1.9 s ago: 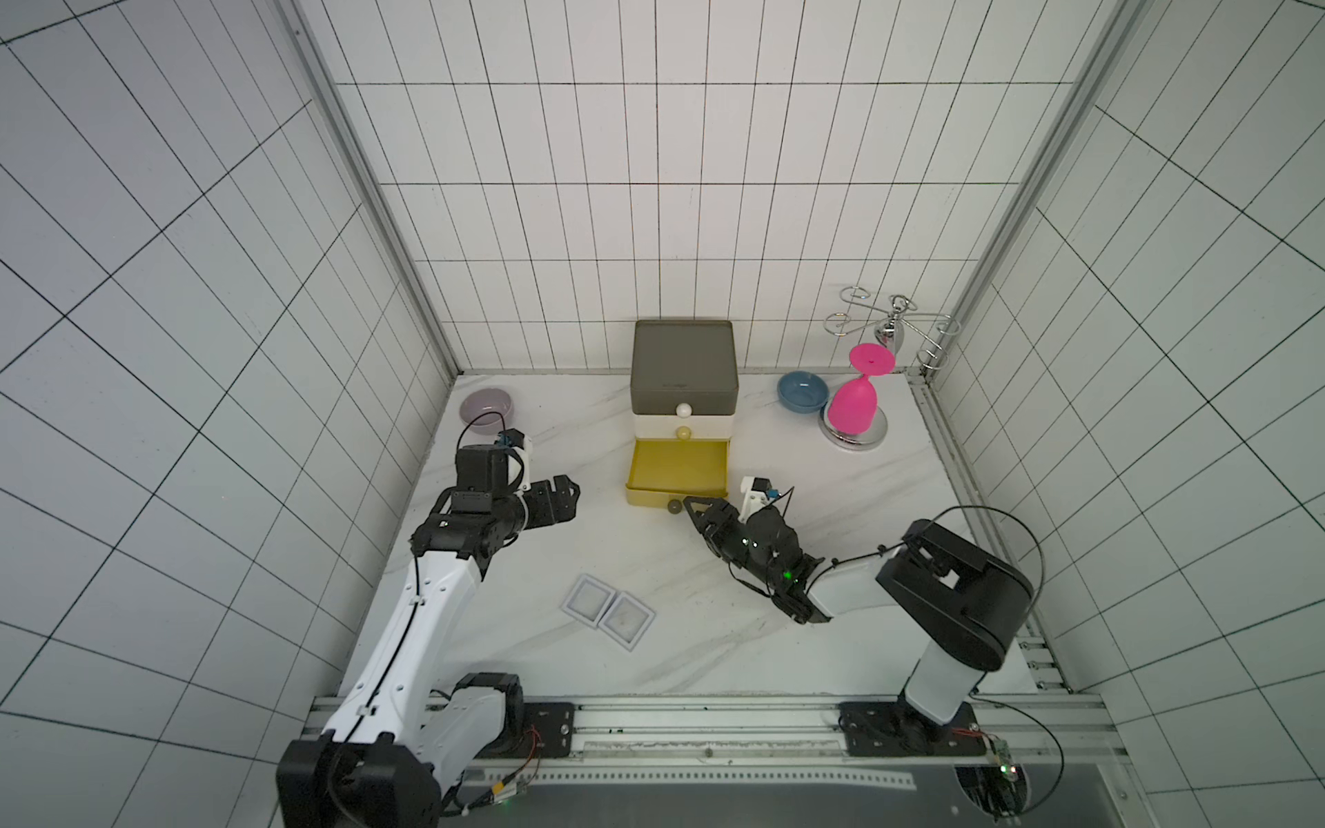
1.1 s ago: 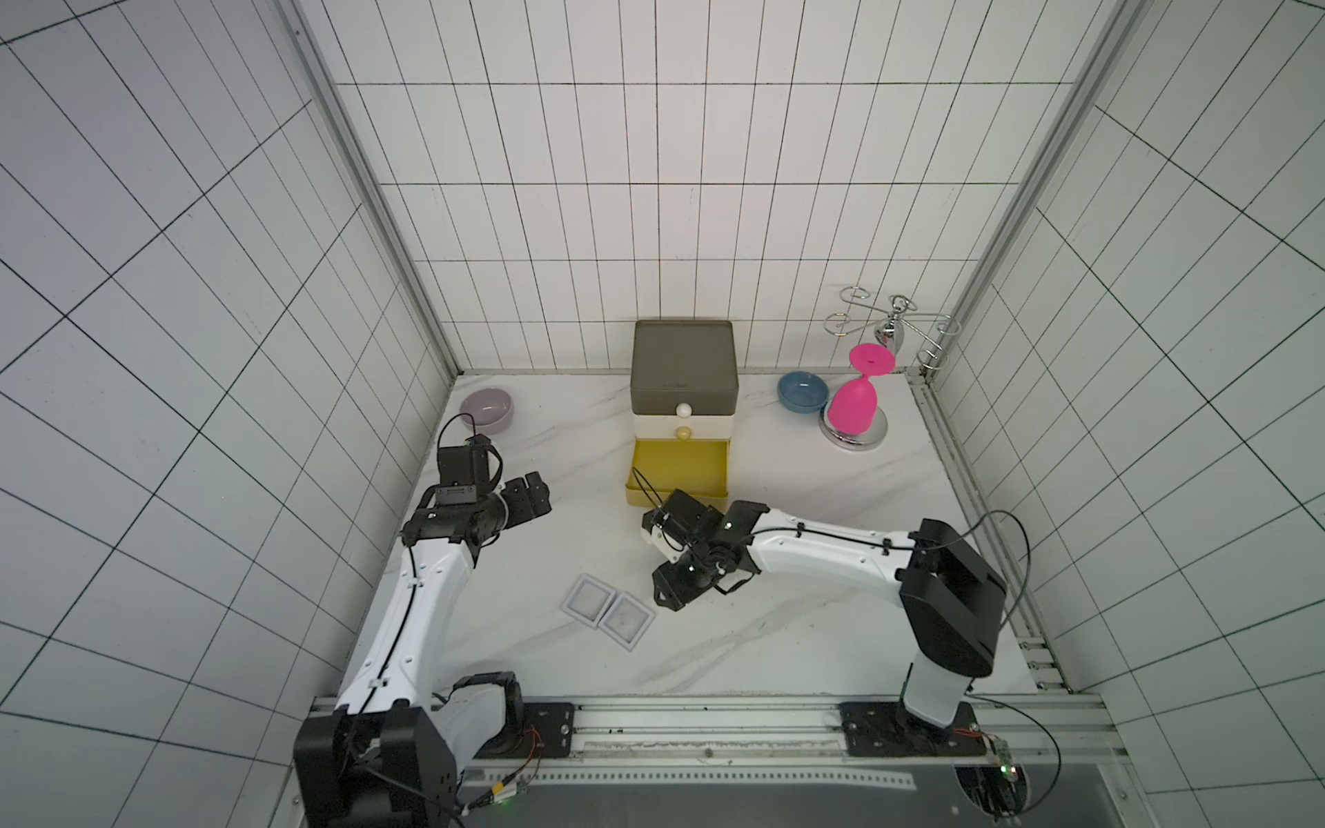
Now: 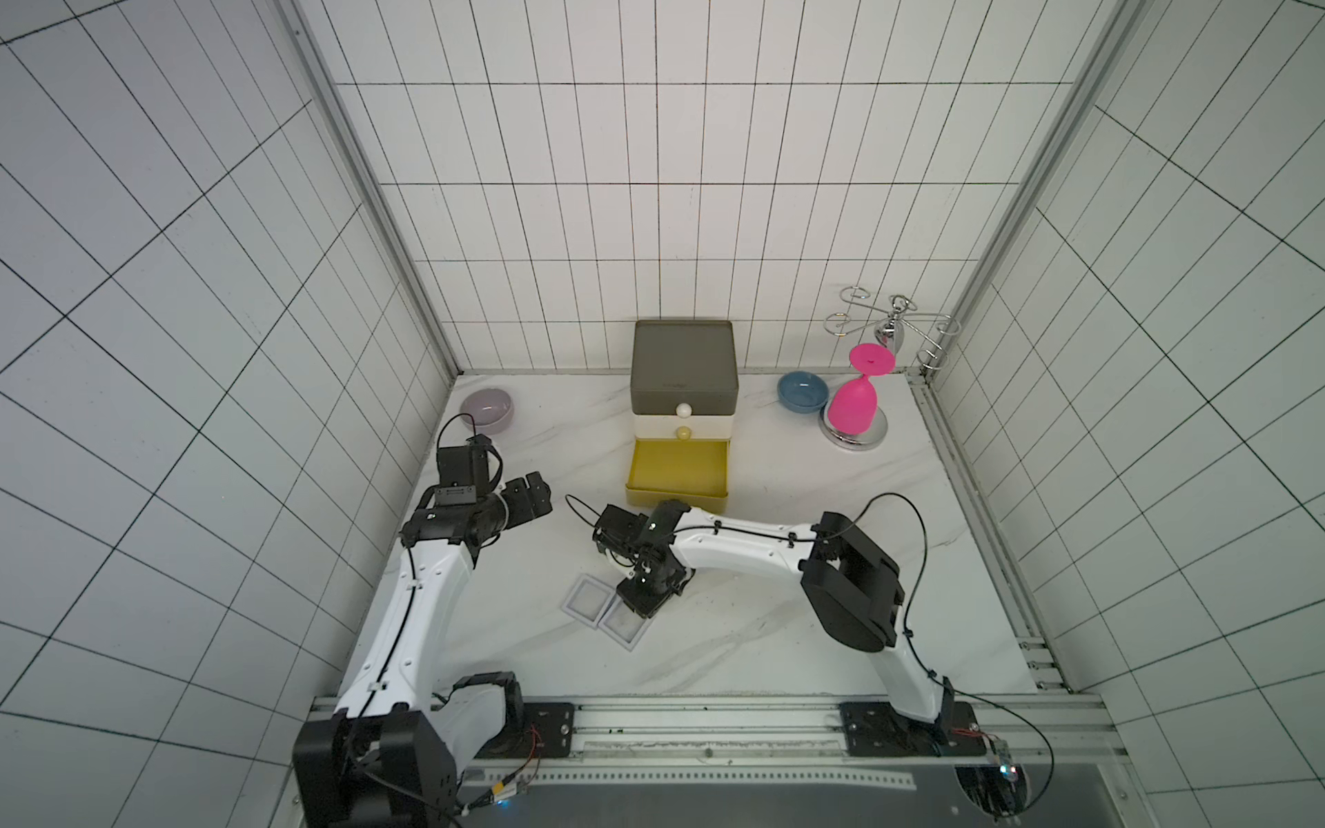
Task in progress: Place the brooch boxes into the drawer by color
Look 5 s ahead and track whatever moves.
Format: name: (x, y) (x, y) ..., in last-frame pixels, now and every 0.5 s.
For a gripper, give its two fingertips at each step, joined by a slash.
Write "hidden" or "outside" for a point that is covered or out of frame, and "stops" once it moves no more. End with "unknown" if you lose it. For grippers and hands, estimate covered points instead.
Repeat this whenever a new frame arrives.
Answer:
pale gray square brooch box: (627, 619) (625, 615) (638, 544) (683, 482) (694, 467) (694, 475) hidden (694, 478) stops
robot's left gripper: (501, 509)/(547, 490) (501, 509)/(547, 490) (502, 508)/(549, 490) (506, 507)/(553, 490) (507, 507)/(554, 490) (508, 507)/(555, 490) (508, 505)/(555, 489) (486, 510)/(533, 488) (464, 516)/(513, 490) stops
robot's right gripper: (639, 614)/(649, 604) (643, 612)/(647, 608) (657, 545)/(661, 543) (713, 471)/(717, 471) (711, 474)/(715, 475) (710, 474)/(719, 474) (698, 469)/(717, 468) (592, 569)/(613, 554) (575, 577)/(591, 564) (588, 585)/(597, 577) (598, 570)/(601, 567)

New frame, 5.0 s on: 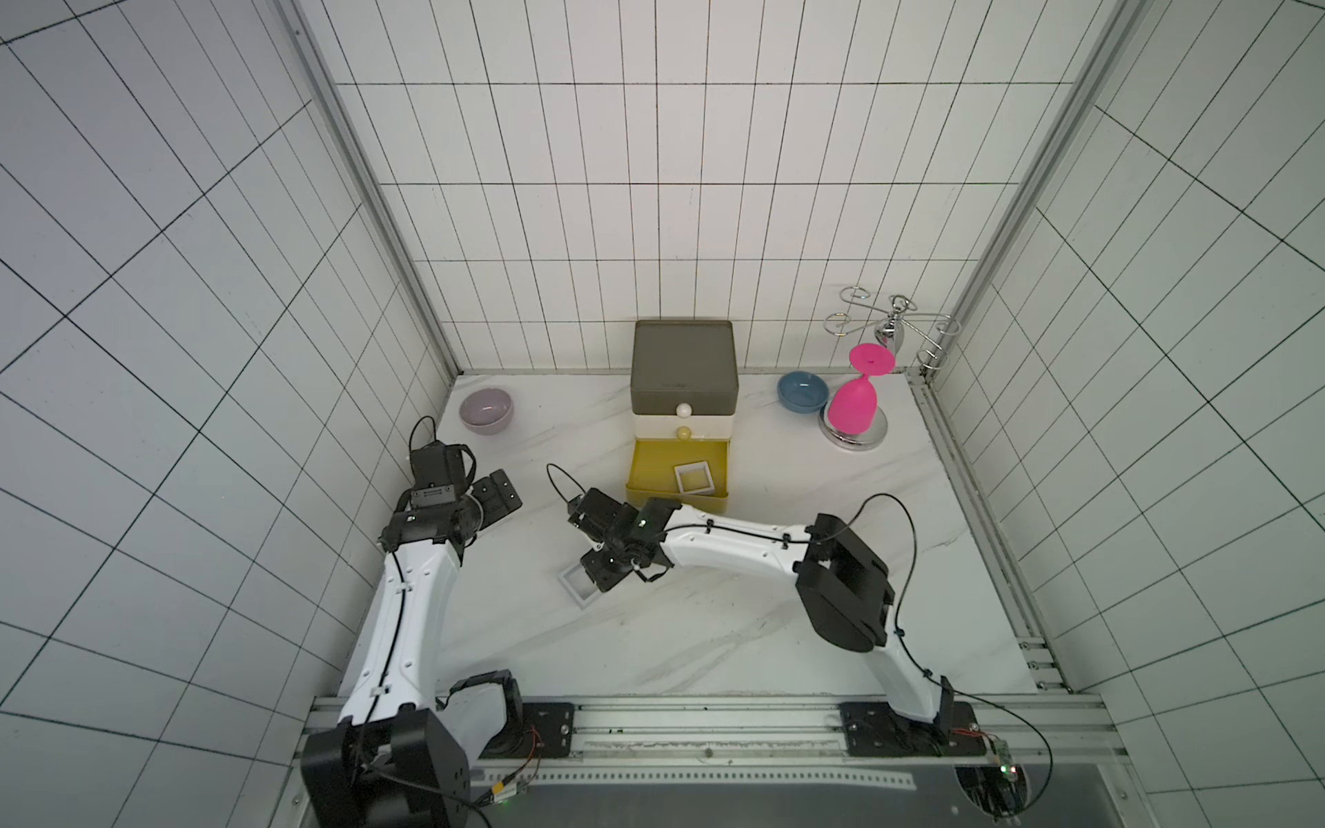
pale gray square brooch box: (584, 582) (658, 447) (656, 464) (655, 470) (655, 477) (656, 480) (656, 480) (658, 479) (662, 475) stops
robot's left gripper: (459, 518)/(508, 490) (484, 509)/(530, 485) (492, 506)/(539, 484) stops
robot's right gripper: (600, 566)/(603, 563) (673, 447)/(677, 446) (673, 460)/(677, 460) (666, 460)/(670, 460) (671, 473)/(675, 473) (669, 464)/(687, 463) (732, 507)/(734, 507) (717, 523)/(718, 523) (724, 494)/(725, 495) (720, 488)/(721, 488) (714, 489)/(715, 490)

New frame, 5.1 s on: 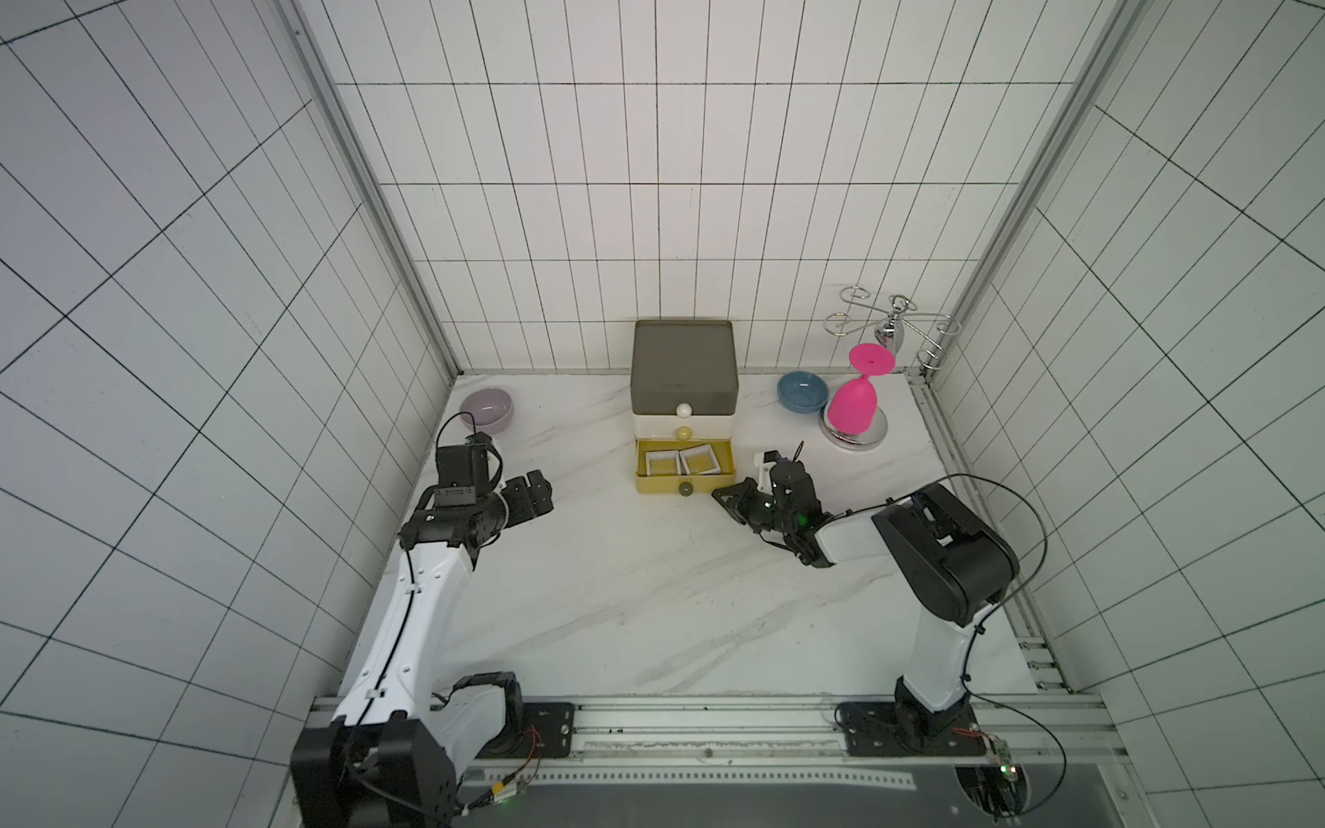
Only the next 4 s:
yellow drawer with gray knob: (685, 457) (683, 447) (683, 428) stops
robot's left gripper: (501, 506)/(549, 488) (501, 506)/(549, 488) (502, 506)/(550, 489) (503, 507)/(552, 489) (481, 486)/(531, 465) stops
robot's right gripper: (714, 492)/(715, 493) (708, 471)/(708, 472) (709, 449)/(709, 449) (714, 452)/(720, 460) (764, 438)/(791, 453) (898, 445)/(956, 467) (896, 481)/(948, 501) (883, 477)/(934, 493) unknown

